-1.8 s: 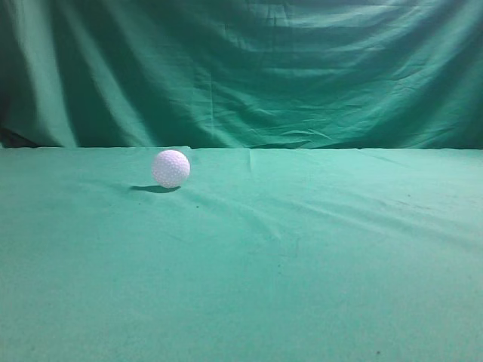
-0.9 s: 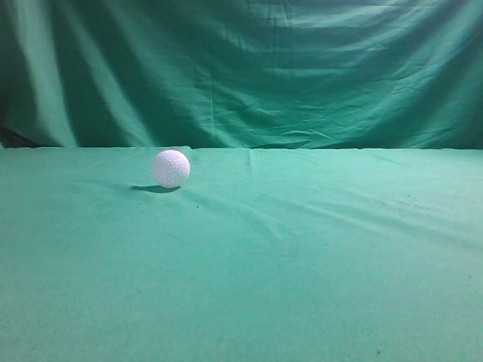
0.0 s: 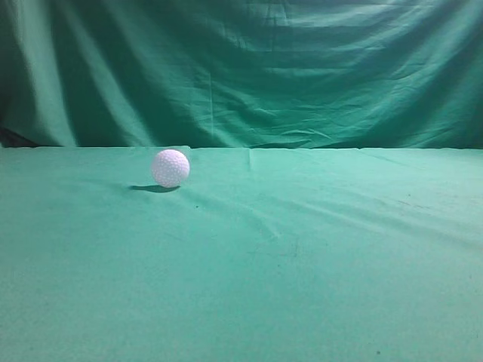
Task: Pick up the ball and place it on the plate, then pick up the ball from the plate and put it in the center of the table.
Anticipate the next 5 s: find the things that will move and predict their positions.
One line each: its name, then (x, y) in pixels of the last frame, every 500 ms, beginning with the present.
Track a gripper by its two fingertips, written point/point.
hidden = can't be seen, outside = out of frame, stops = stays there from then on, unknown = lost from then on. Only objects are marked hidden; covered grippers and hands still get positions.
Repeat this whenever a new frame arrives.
white dimpled ball: (171, 168) (171, 168) (171, 168) (171, 168) (168, 168) (164, 167) (149, 124) (77, 44) hidden hidden hidden
left gripper: outside outside outside outside (139, 123)/(164, 121) (148, 157)/(178, 159) (142, 133)/(174, 137) (72, 56)/(103, 59) outside outside outside

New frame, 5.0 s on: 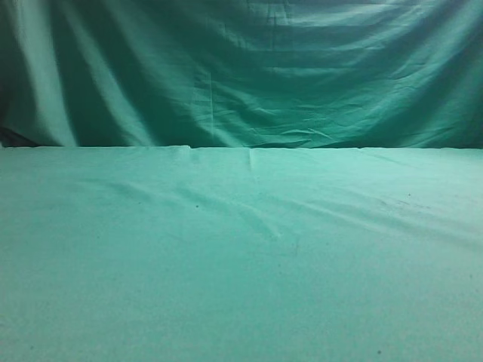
white dimpled ball: hidden hidden (1, 176) (97, 189) (245, 202) (373, 212) (404, 211) (419, 210) (406, 208) (398, 207) (398, 207)

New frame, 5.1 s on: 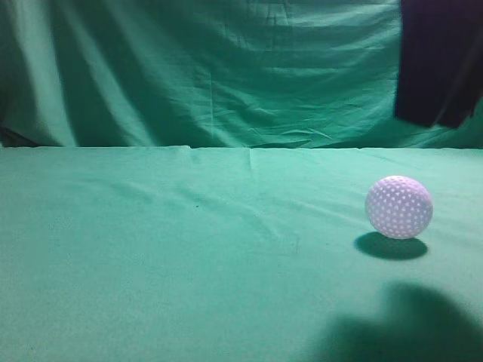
white dimpled ball: (398, 207) (398, 207) (329, 135) (258, 60) (197, 76) (179, 120) (162, 164) stops
right gripper: (414, 121)/(448, 124) (354, 211)/(424, 198) (292, 144)/(351, 140) (229, 70)/(276, 77) (171, 84)/(213, 91) (149, 118)/(200, 122) (126, 151)/(187, 152) outside outside outside outside

